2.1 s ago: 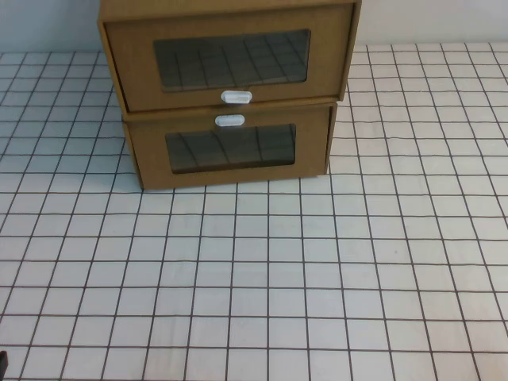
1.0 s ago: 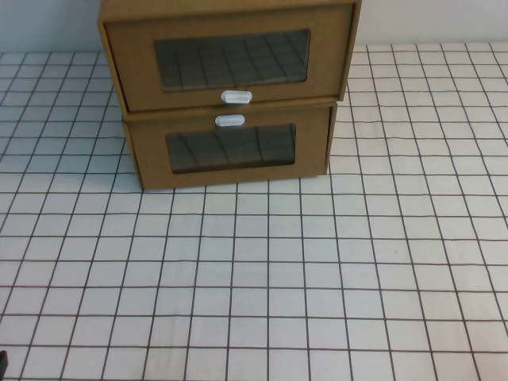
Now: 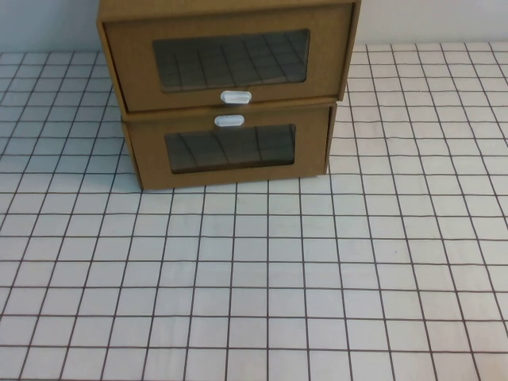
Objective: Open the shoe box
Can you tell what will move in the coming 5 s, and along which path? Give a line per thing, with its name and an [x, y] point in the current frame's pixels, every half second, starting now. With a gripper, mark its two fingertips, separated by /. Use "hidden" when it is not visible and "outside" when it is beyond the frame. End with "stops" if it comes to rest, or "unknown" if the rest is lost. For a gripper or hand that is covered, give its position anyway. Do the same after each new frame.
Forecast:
brown cardboard shoe box drawer with window and white handle: [232, 49] [232, 49] [232, 49] [232, 49] [232, 49] [232, 49] [232, 49] [232, 50] [233, 52] [234, 57] [234, 61]
right gripper: outside outside outside outside outside outside outside [330, 194]/[339, 169] [230, 156]/[257, 127] [225, 129]/[253, 110] [228, 122]/[254, 108]

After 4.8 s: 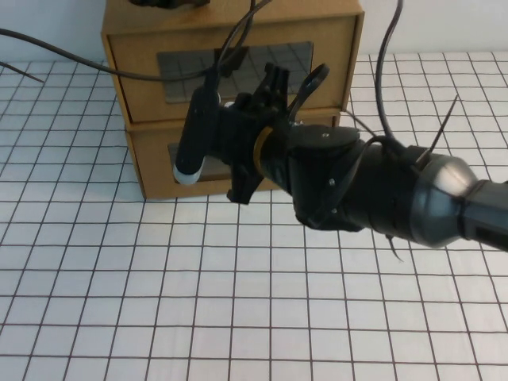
brown cardboard shoe box drawer with window and white handle: [234, 61] [234, 61] [234, 61] [234, 61] [234, 61] [234, 61] [234, 61] [233, 60] [235, 63] [240, 86] [243, 111]
right gripper: [225, 121]/[252, 106] [233, 124]/[258, 111] [229, 117]/[252, 107] [225, 111]/[246, 103] [226, 111]/[247, 103] [228, 111]/[247, 104] [230, 110]/[247, 104] [233, 107]/[245, 103] [235, 110]/[245, 107] [239, 149]/[248, 146] [245, 200]/[254, 197]

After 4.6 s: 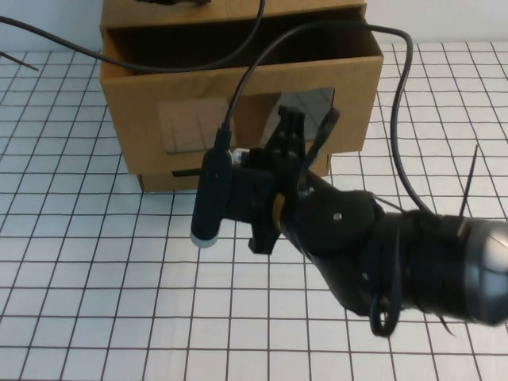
brown cardboard shoe box drawer with window and white handle: [240, 91] [244, 116] [247, 141] [252, 141] stops
left gripper: [207, 2]/[204, 0] outside outside outside outside outside outside outside [2, 309]/[7, 315] stops
right gripper: [240, 159]/[248, 156] [246, 211]/[256, 208] [253, 263]/[264, 260] [386, 217]/[397, 210] outside outside outside outside outside outside outside

